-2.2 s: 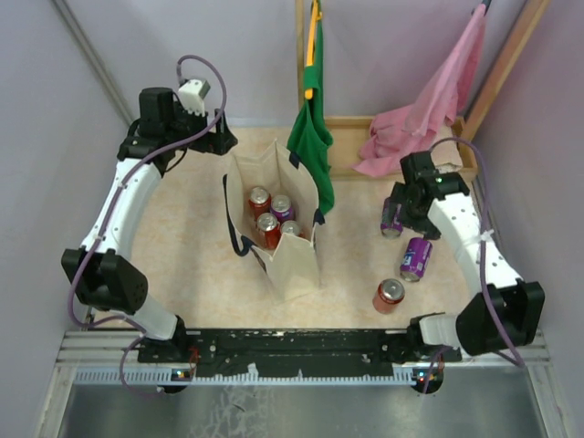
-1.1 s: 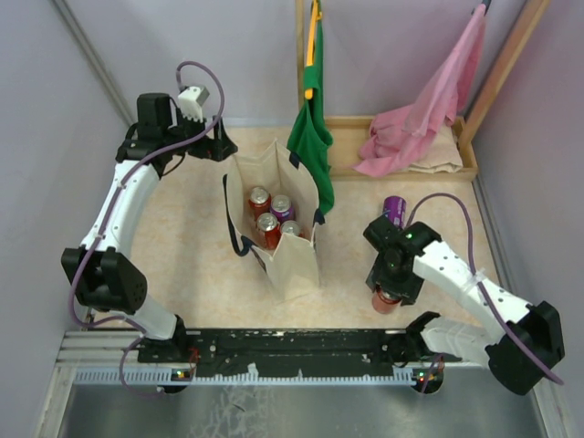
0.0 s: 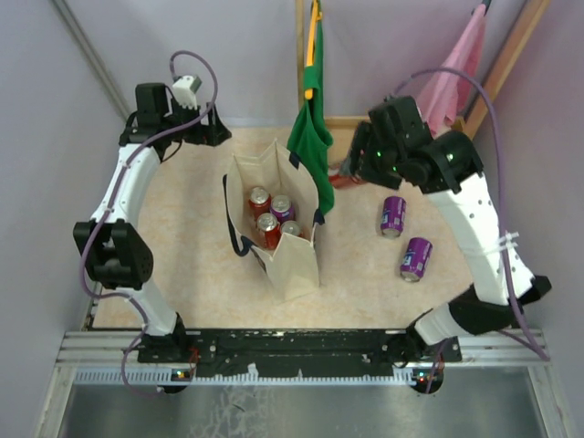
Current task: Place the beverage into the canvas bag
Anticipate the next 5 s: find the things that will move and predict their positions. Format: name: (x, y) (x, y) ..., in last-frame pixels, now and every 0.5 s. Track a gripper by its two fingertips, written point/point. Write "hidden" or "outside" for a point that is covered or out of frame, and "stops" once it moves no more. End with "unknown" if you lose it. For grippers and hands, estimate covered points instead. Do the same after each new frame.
red soda can: (348, 174) (302, 155) (285, 202) (271, 209) (270, 220) (269, 232) (266, 245) hidden hidden hidden hidden
robot's left gripper: (206, 130)/(229, 134) (191, 126)/(214, 127) (197, 143)/(218, 144) (200, 143)/(220, 145) (202, 147)/(223, 151) (203, 153)/(224, 157) stops
robot's right gripper: (344, 169)/(370, 177) (296, 151)/(320, 153) (278, 199)/(301, 192) (266, 206)/(288, 195) (266, 227)/(287, 214) (266, 245)/(285, 231) (264, 253)/(282, 237) (267, 259)/(283, 243) (272, 264)/(288, 248) (272, 263)/(287, 247) (267, 260)/(287, 240)

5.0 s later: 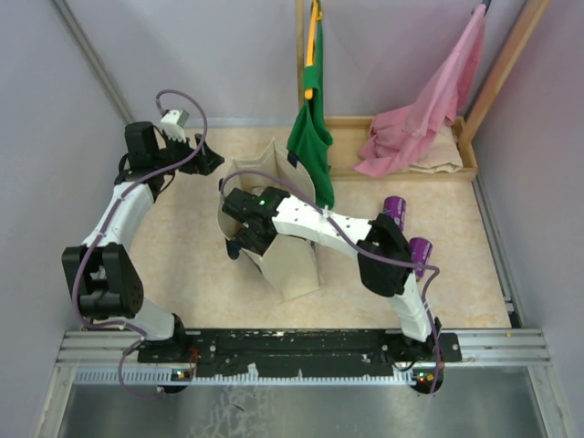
robot's right gripper: (268, 259)/(287, 240) (264, 246)/(289, 223) (258, 203)/(289, 183) (372, 156)/(410, 163) (386, 217)/(418, 227) (381, 220)/(409, 228) (379, 224)/(405, 231) (382, 228)/(403, 233) (385, 222)/(407, 227) (384, 211)/(406, 216) (373, 217)/(395, 221)

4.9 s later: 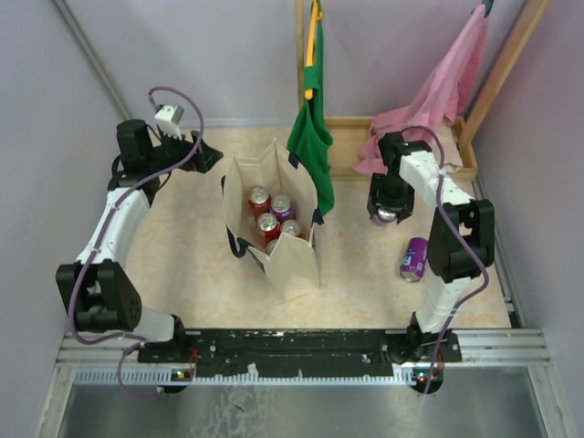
purple soda can: (385, 210) (371, 211) (368, 212) (367, 211) (367, 211) (367, 211) (365, 184) (345, 179) (308, 189) (279, 212) (291, 239)
robot's left gripper: (200, 147)/(222, 153) (200, 147)/(222, 153) (201, 148)/(223, 155) (201, 148)/(223, 155) (201, 148)/(223, 155) (201, 148)/(223, 155) (201, 148)/(223, 155) (204, 150)/(226, 157) (208, 153)/(230, 161) (212, 157)/(234, 166) (220, 161)/(241, 171)
robot's right gripper: (374, 218)/(397, 221) (363, 221)/(386, 222) (359, 217)/(381, 218) (354, 214)/(382, 215) (357, 207)/(381, 209) (358, 208)/(380, 210) (357, 182)/(380, 185) (340, 178)/(365, 180) (294, 181)/(319, 176) (272, 220)/(294, 208) (284, 260)/(304, 245)

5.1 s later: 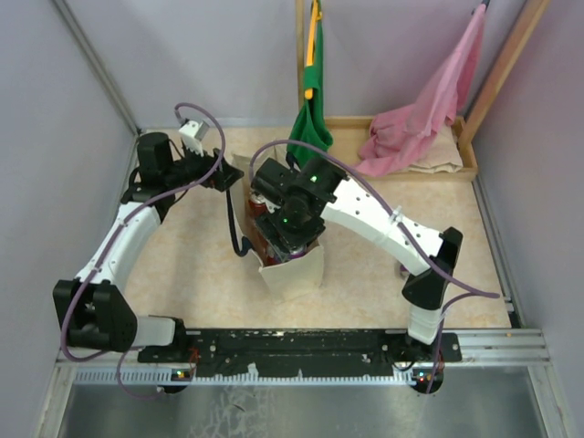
robot's right gripper: (283, 260)/(304, 245) (284, 267)/(303, 250) (287, 270)/(305, 253) (292, 276)/(308, 258) (296, 285)/(311, 268) (297, 284)/(312, 267) (289, 276)/(309, 254) (284, 260)/(304, 237) (286, 216)/(313, 195) (402, 212)/(435, 220) (404, 265)/(432, 279)

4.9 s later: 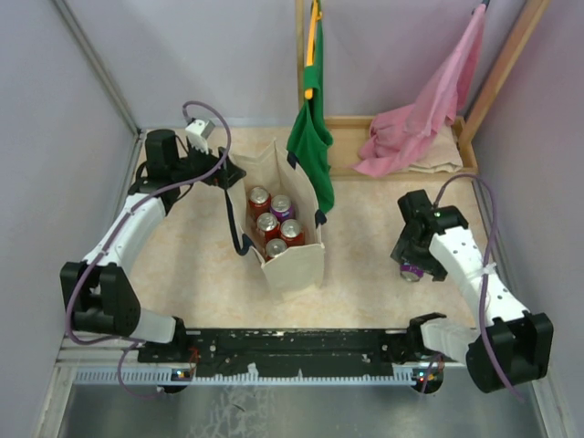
purple soda can: (415, 259) (415, 259) (412, 258) (400, 248) (392, 248) (387, 225) (386, 211) (387, 204) (386, 198) (385, 195) (383, 209)
robot's right gripper: (406, 263)/(435, 277) (402, 260)/(428, 273) (404, 262)/(425, 272) (390, 246)/(412, 253) (383, 244)/(405, 248) (380, 223)/(401, 225) (379, 210)/(400, 212) (378, 203)/(399, 205) (377, 196)/(399, 198) (377, 192)/(397, 195) (374, 212)/(395, 214)

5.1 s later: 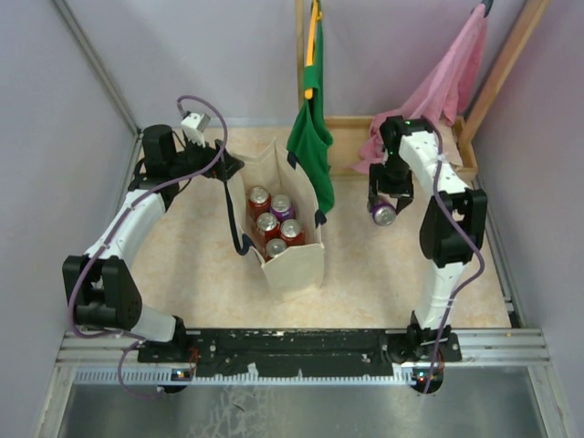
purple soda can: (382, 213) (377, 231) (375, 242) (374, 247) (372, 240) (370, 235) (370, 235) (370, 235) (369, 234) (351, 204) (322, 155)
robot's right gripper: (374, 211)/(395, 213) (369, 229)/(392, 231) (368, 242)/(390, 242) (367, 248)/(389, 248) (365, 238)/(386, 237) (359, 225)/(386, 223) (362, 203)/(390, 204) (358, 230)/(388, 231) (360, 234)/(382, 236) (360, 210)/(383, 213) (308, 160)/(332, 158)

